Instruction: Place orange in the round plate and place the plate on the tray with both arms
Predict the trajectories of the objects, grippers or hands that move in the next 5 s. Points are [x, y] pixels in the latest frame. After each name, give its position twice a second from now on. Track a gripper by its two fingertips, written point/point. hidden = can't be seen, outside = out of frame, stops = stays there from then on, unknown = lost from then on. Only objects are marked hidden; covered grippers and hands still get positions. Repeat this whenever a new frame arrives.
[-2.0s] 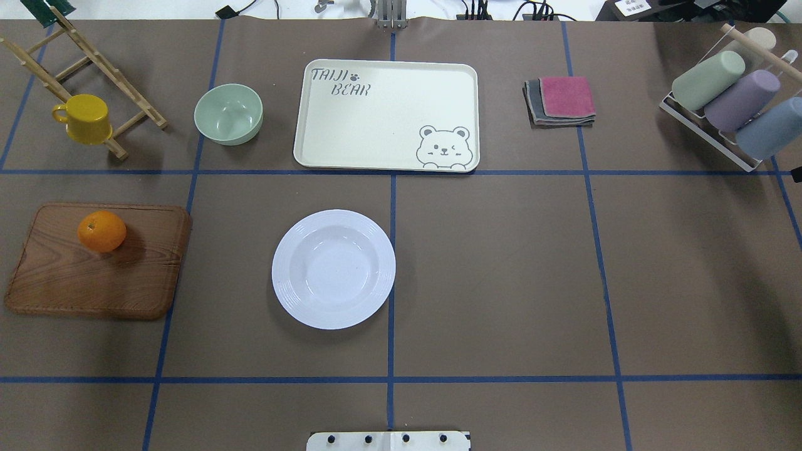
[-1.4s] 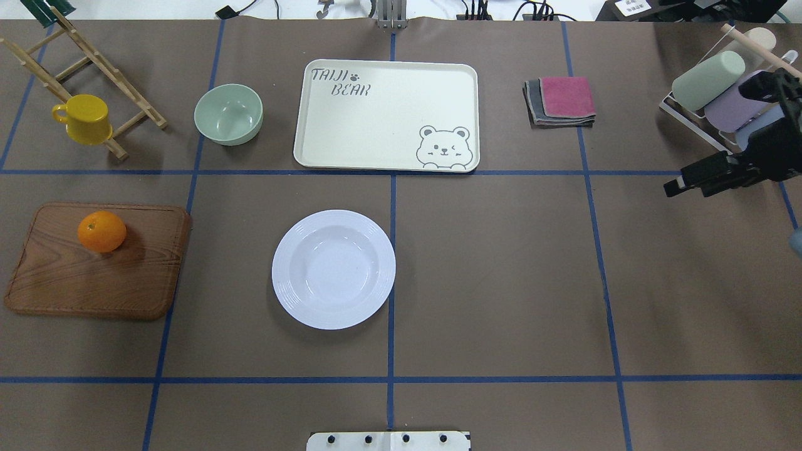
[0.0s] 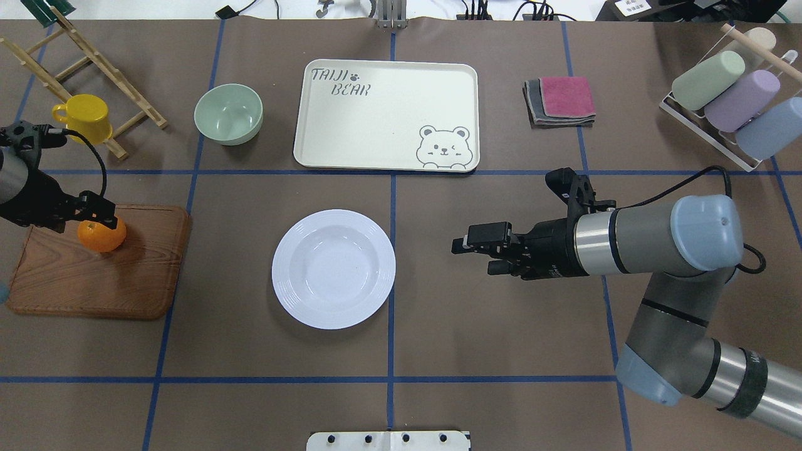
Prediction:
orange: [103, 232] [103, 232] [110, 229] [135, 220] [169, 218] [223, 232] [278, 245] [312, 255] stops
robot's left gripper: [63, 225]/[112, 223] [68, 230]/[117, 227] [78, 231]/[124, 228] [103, 230]/[143, 226] [157, 209]/[195, 201] [238, 225]/[276, 214] [284, 251]/[322, 239] [287, 256]/[331, 243] [283, 253]/[329, 239] [274, 237]/[320, 223] [254, 223]/[300, 210]
robot's right gripper: [452, 247]/[485, 268] [446, 251]/[480, 271] [444, 254]/[478, 273] [428, 257]/[462, 276] [398, 266]/[430, 283] [387, 258]/[418, 273] [378, 256]/[411, 270] [371, 258]/[403, 273] [363, 267]/[396, 281] [356, 270]/[386, 284] [354, 269]/[372, 279]

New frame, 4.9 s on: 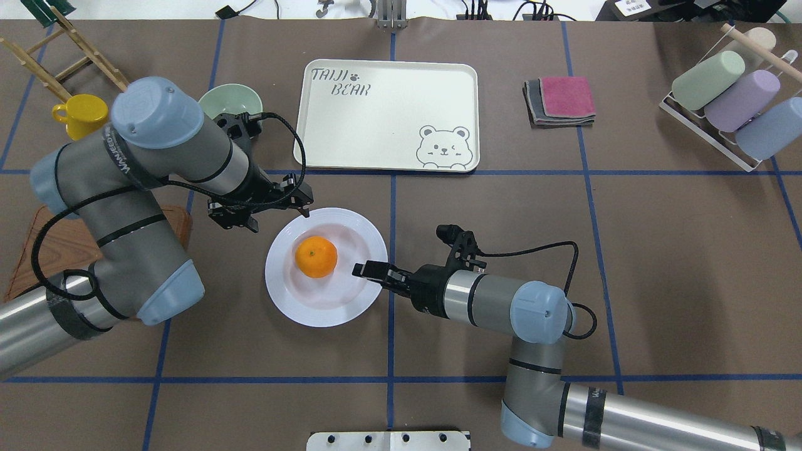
orange: [316, 257] [304, 253] [297, 244] [300, 188] [340, 101] [375, 100] [382, 103] stops
white round plate: [327, 267] [318, 263] [312, 252] [316, 198] [351, 110] [382, 108] [388, 114] stops
robot's left gripper: [259, 226]/[305, 213] [247, 217]/[293, 204] [222, 200]/[269, 188] [167, 185]/[215, 179] [83, 169]/[129, 175] [67, 167]/[114, 175] [65, 166]/[112, 174] [44, 164]/[91, 175] outside outside outside
robot's right gripper: [353, 268]/[378, 281] [358, 270]/[361, 272] [354, 261]/[355, 261] [358, 211]/[359, 212] [383, 130]/[384, 132] [405, 129]/[405, 131] [403, 140]/[415, 153] [468, 158]/[514, 164] [575, 133]/[626, 129] [702, 106]/[757, 104] outside

